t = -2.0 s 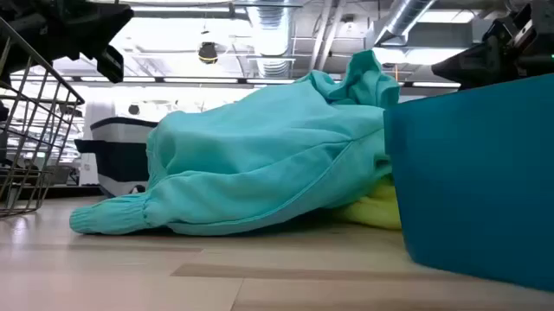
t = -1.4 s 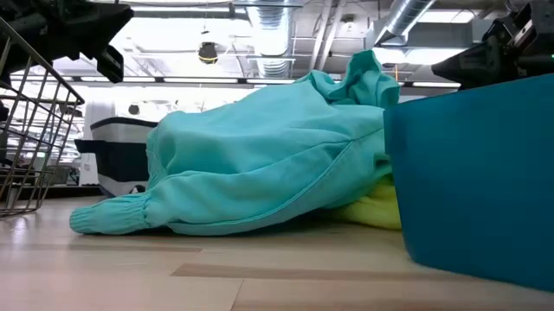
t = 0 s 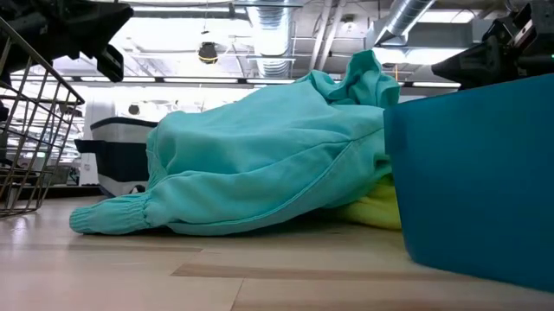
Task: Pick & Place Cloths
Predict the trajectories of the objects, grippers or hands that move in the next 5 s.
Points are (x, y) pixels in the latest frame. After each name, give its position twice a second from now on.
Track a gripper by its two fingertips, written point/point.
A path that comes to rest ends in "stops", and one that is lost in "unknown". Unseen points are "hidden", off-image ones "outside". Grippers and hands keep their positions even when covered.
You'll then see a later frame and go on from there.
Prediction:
robot's left gripper: (129, 9)/(129, 9) (133, 10)/(132, 10) outside outside outside outside (308, 75)/(320, 63) (309, 102)/(317, 98) (296, 24)/(296, 24) (284, 16)/(286, 7) (296, 107)/(306, 96)

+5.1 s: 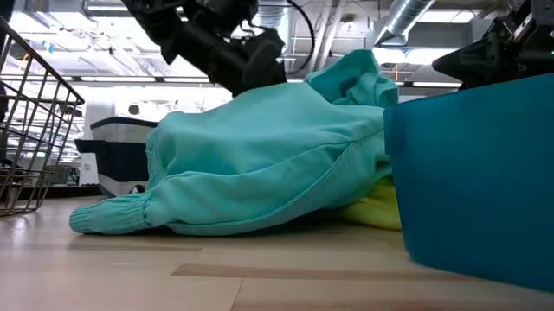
turquoise garment: (264, 155) (262, 134) hidden hidden hidden hidden (16, 43) (10, 72) (13, 105) (18, 124) (19, 124)
robot's left gripper: (297, 125)/(309, 114) (297, 66)/(297, 65) outside outside outside outside outside outside outside outside outside

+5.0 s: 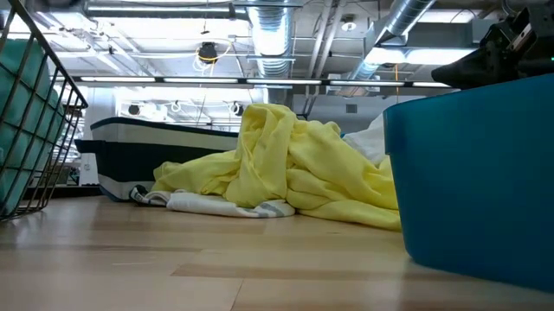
yellow cloth: (294, 171) (294, 171) (294, 171) (294, 171) (294, 171) (294, 171) (294, 171) (294, 171) (294, 172) (291, 169) (268, 135)
robot's left gripper: outside outside outside outside outside outside outside (272, 27)/(283, 9) (290, 126)/(302, 127) (285, 129)/(291, 129) (278, 24)/(278, 24)
robot's right gripper: (430, 76)/(430, 76) (430, 76)/(430, 76) (430, 76)/(430, 76) (430, 76)/(430, 76) (430, 74)/(430, 74) (431, 62)/(431, 62) (431, 59)/(430, 62) (430, 58)/(426, 71) stops

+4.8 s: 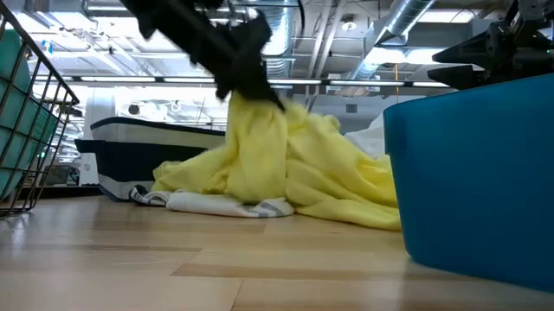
yellow cloth: (288, 166) (237, 89) (166, 45) (160, 52) (183, 75) (190, 96) (195, 115) (189, 126) (184, 138) hidden hidden
large white cloth: (368, 162) (343, 159) (330, 170) (327, 178) stops
robot's left gripper: (286, 102)/(286, 102) outside outside outside outside (209, 20)/(209, 20) (197, 77)/(197, 77) (185, 125)/(186, 125) (169, 118)/(179, 116) (200, 57)/(203, 53) (223, 126)/(223, 126)

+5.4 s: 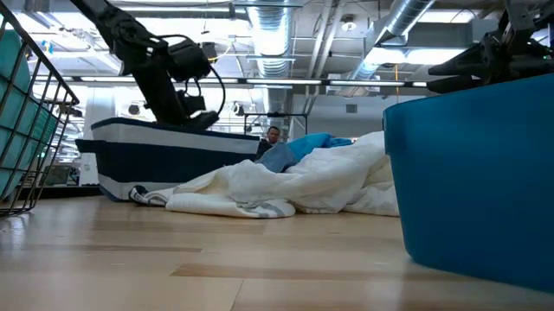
bright blue cloth: (316, 149) (316, 149) (316, 149) (316, 149) (316, 149) (316, 151) (314, 139) (262, 33) hidden (22, 30) hidden
robot's left gripper: (195, 163)/(195, 163) (196, 143)/(201, 142) (224, 28)/(231, 9) (277, 63)/(289, 49) (310, 114)/(325, 109) (310, 155)/(325, 155) (313, 133)/(313, 133) outside outside outside outside

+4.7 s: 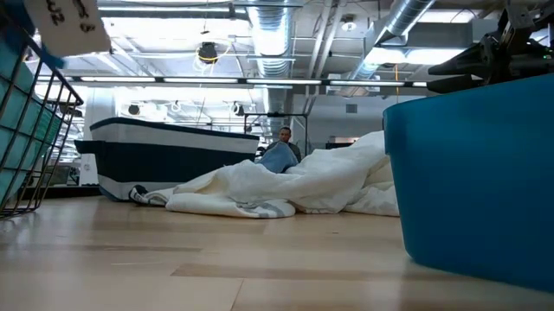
turquoise garment: (17, 124) (18, 130) (18, 136) (15, 150) (6, 159) (7, 141) stops
bright blue cloth: (22, 30) hidden hidden (2, 45) hidden hidden hidden hidden hidden hidden hidden
wire basket: (28, 121) (28, 121) (28, 121) (28, 121) (19, 117) (15, 114) stops
robot's right gripper: (427, 73)/(425, 86) (427, 73)/(425, 86) (427, 73)/(425, 86) (427, 74)/(425, 86) (427, 74)/(425, 86) (427, 74)/(425, 86) (427, 74)/(425, 86) (429, 60)/(426, 73) (390, 23)/(390, 34) (412, 131)/(403, 135) (402, 160)/(402, 160)

